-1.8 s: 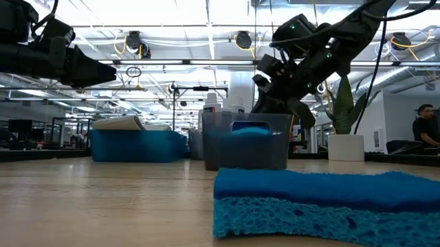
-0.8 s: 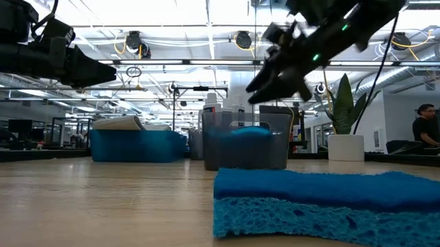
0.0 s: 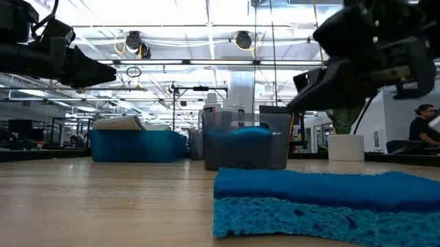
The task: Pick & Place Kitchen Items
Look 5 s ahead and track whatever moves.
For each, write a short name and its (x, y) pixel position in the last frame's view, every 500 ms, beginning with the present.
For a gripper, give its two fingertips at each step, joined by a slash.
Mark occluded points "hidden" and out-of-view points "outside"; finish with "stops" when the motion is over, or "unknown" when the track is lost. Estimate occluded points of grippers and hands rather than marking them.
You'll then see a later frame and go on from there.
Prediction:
blue sponge: (335, 208) (335, 208) (335, 208) (335, 208) (335, 208) (335, 208) (335, 208) (338, 204) (363, 181) (362, 181) (358, 174)
translucent gray bin: (246, 141) (246, 141) (242, 141) (237, 141) (233, 141) stops
blue sponge: (241, 141) (241, 141) (237, 141) (234, 142) stops
robot's right gripper: (283, 104)/(282, 104) (270, 143)/(270, 143) (262, 149)/(262, 149) (251, 140)/(251, 140) (255, 120)/(255, 120) (302, 101)/(289, 104) (394, 19)/(315, 59) outside/(393, 209) (420, 177)/(376, 168) (427, 179)/(354, 159) (412, 200)/(353, 178)

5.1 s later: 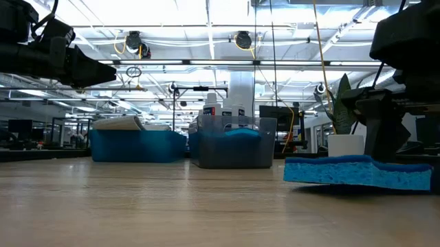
blue sponge: (357, 173) (351, 172) (348, 170) (347, 170) (347, 170) (347, 170) (338, 142) (329, 115) (304, 95) (268, 80) (240, 73)
robot's right gripper: (405, 200)/(353, 181) (391, 197)/(364, 187) (386, 196)/(368, 189) (385, 196)/(369, 189) (384, 194)/(367, 187) (383, 193)/(367, 187) (377, 178)/(369, 176) (360, 132)/(358, 132) (327, 103)/(325, 103) (286, 98)/(285, 98) (260, 78)/(260, 78)

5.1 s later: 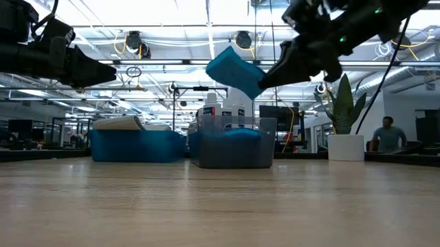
blue sponge: (236, 73) (228, 83) (225, 113) (228, 132) (229, 136) (230, 141) stops
robot's right gripper: (258, 83)/(257, 82) (248, 93)/(248, 93) (244, 119)/(244, 119) (243, 119)/(243, 117) (243, 118)/(243, 116) (249, 110)/(247, 108) (280, 70)/(278, 69) (320, 60)/(320, 61) (339, 54)/(340, 58) (332, 68)/(334, 72) (340, 61)/(341, 65)

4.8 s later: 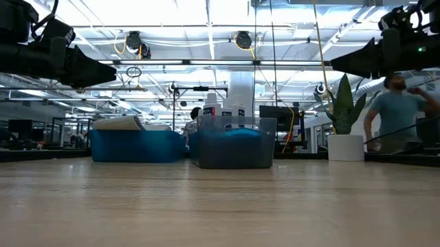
robot's right gripper: (337, 62)/(338, 66) (340, 61)/(341, 65) (344, 58)/(339, 63) (345, 69)/(339, 73) (344, 62)/(338, 69) stops

